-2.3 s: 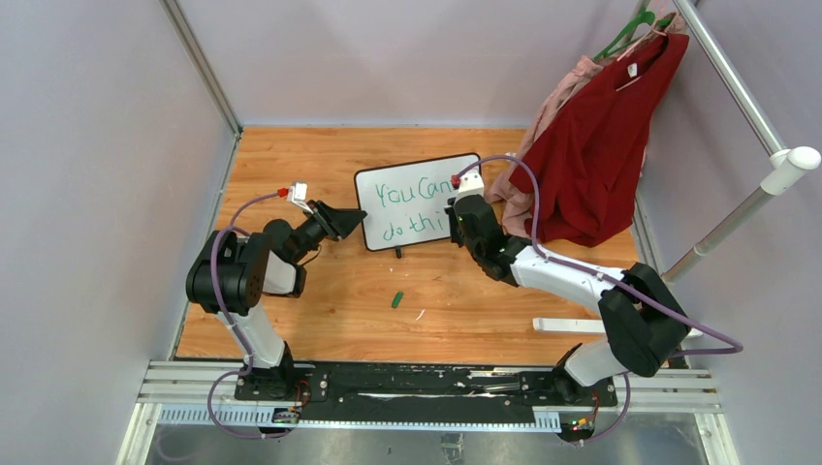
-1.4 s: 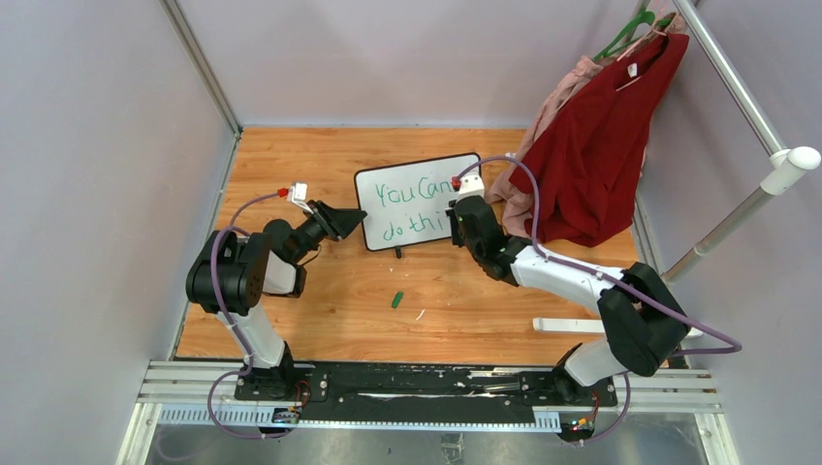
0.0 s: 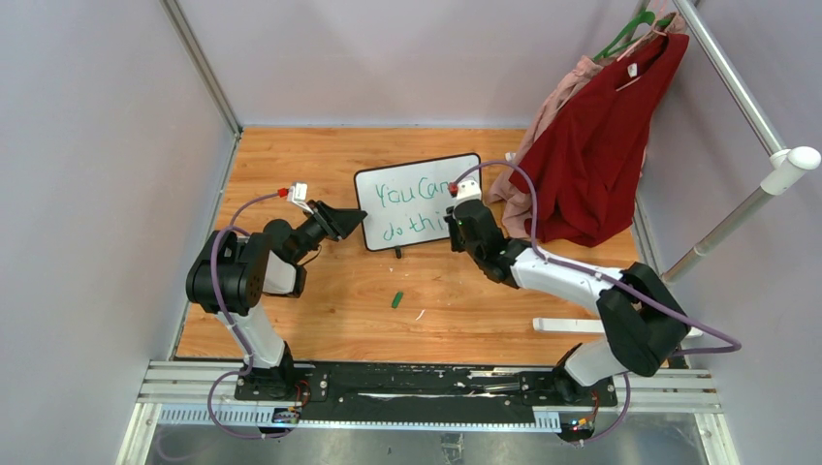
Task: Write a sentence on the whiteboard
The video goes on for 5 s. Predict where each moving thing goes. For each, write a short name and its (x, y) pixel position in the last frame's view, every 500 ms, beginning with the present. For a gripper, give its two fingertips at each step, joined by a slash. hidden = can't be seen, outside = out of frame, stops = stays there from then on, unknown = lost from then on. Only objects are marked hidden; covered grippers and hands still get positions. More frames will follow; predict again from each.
white marker pen: (456, 221) (466, 225) (476, 228) (484, 232) (483, 234) (482, 237) (479, 239) (475, 234) stops
robot's left gripper: (360, 211)/(366, 211) (356, 212)/(367, 213) (344, 212)/(363, 214) (309, 211)/(338, 207) (283, 234)/(315, 219) (294, 254)/(327, 241) (304, 257)/(335, 246) stops
robot's right gripper: (451, 228)/(454, 227) (471, 227)/(474, 226) (477, 226)/(481, 225) (478, 224)/(481, 224) (476, 228)/(479, 228) (476, 231)/(479, 230) (472, 234)/(475, 233) (468, 226)/(471, 225) stops

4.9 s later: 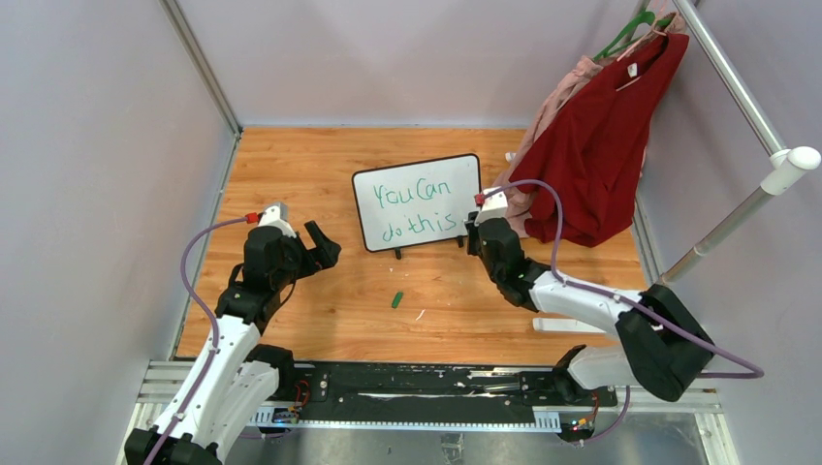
white marker pen: (478, 230) (482, 238) (482, 264) (479, 276) (483, 279) (487, 279) (493, 279) (496, 282) (496, 283) (497, 281) (497, 274)
robot's left gripper: (306, 256)/(338, 245) (309, 256)/(340, 246) (325, 261)/(356, 259) (346, 278)/(377, 283) (353, 283)/(388, 292) (331, 262)/(370, 269) (369, 291)/(396, 302) (393, 292)/(407, 299) (395, 293)/(405, 298) (397, 295)/(401, 297) (390, 273)/(394, 274)
robot's right gripper: (470, 224)/(473, 223) (474, 225)/(478, 224) (477, 261)/(480, 259) (475, 272)/(478, 271) (480, 276)/(483, 274) (483, 274)/(486, 273) (488, 275)/(491, 273) (494, 278)/(497, 276) stops

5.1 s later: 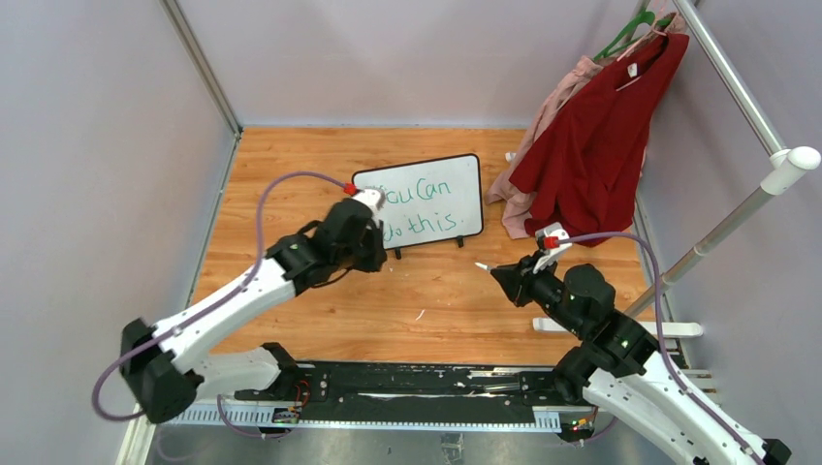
white marker pen: (497, 272) (447, 244) (407, 238) (375, 245) (359, 241) (355, 238) (349, 236) stops
green marker cap: hidden (351, 221) (320, 203) (309, 204) stops
robot's left gripper: (380, 254)/(385, 256) (346, 204)/(350, 204) (316, 196)/(316, 194) (303, 197)/(301, 196) (301, 201)/(298, 200) (301, 203)/(298, 202) (302, 204)/(300, 203) stops
robot's right gripper: (493, 269)/(496, 267) (437, 239)/(439, 237) (402, 239)/(404, 236) (371, 243)/(374, 238) (353, 242)/(356, 238) (351, 240)/(353, 235) (348, 239)/(351, 234) (347, 240)/(350, 235) (346, 238)/(349, 234) (343, 237)/(345, 233) (333, 236)/(337, 231)

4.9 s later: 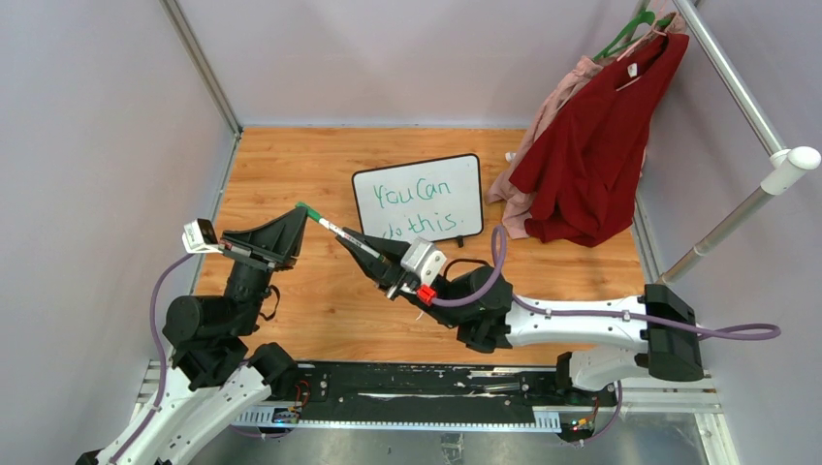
white marker pen: (347, 238) (346, 238) (344, 236) (338, 235) (329, 235) (332, 240) (339, 249) (340, 249) (340, 244) (360, 258) (410, 272)
green marker cap: (310, 211) (313, 206) (313, 201) (307, 200) (298, 198) (299, 208) (306, 221) (307, 222) (307, 216) (326, 234) (381, 257)
robot's left gripper: (308, 206)/(306, 206) (311, 204)/(309, 203) (316, 197)/(314, 196) (312, 194)/(310, 193) (310, 197)/(307, 196) (324, 214)/(316, 211) (311, 209)/(305, 207) (308, 208)/(308, 208) (310, 198)/(309, 198) (292, 221)/(287, 216) (235, 236)/(260, 223)
robot's right gripper: (336, 235)/(339, 231) (330, 234)/(334, 230) (332, 228)/(335, 224) (325, 224)/(328, 220) (316, 221)/(320, 217) (319, 234)/(323, 230) (325, 245)/(328, 240) (325, 245)/(328, 241) (321, 232)/(325, 228) (350, 254)/(353, 249) (404, 264)/(406, 260)

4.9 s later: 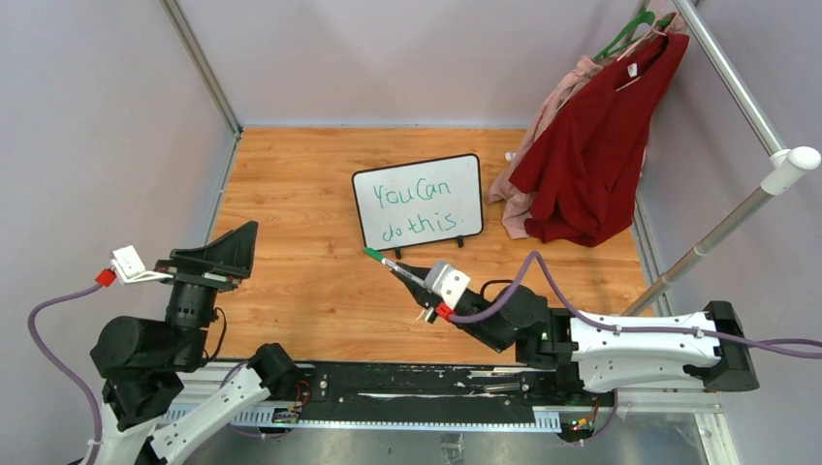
white marker pen: (405, 272) (431, 272) (439, 276) (440, 280) (437, 285) (438, 290) (437, 299) stops
green marker cap: (374, 254) (406, 265) (416, 269) (418, 273) (417, 278) stops
robot's left gripper: (235, 230)/(252, 219) (245, 244)/(282, 233) (262, 244)/(303, 241) (260, 246)/(302, 243) (261, 246)/(303, 244) stops
robot's right gripper: (392, 267)/(395, 263) (434, 259)/(436, 258) (432, 273)/(435, 273) (433, 280)/(436, 280) (429, 281)/(432, 282) (432, 286)/(437, 287) (436, 291)/(444, 293) (429, 282)/(441, 280) (439, 309)/(453, 299) (434, 312)/(446, 303) (432, 303)/(438, 298)

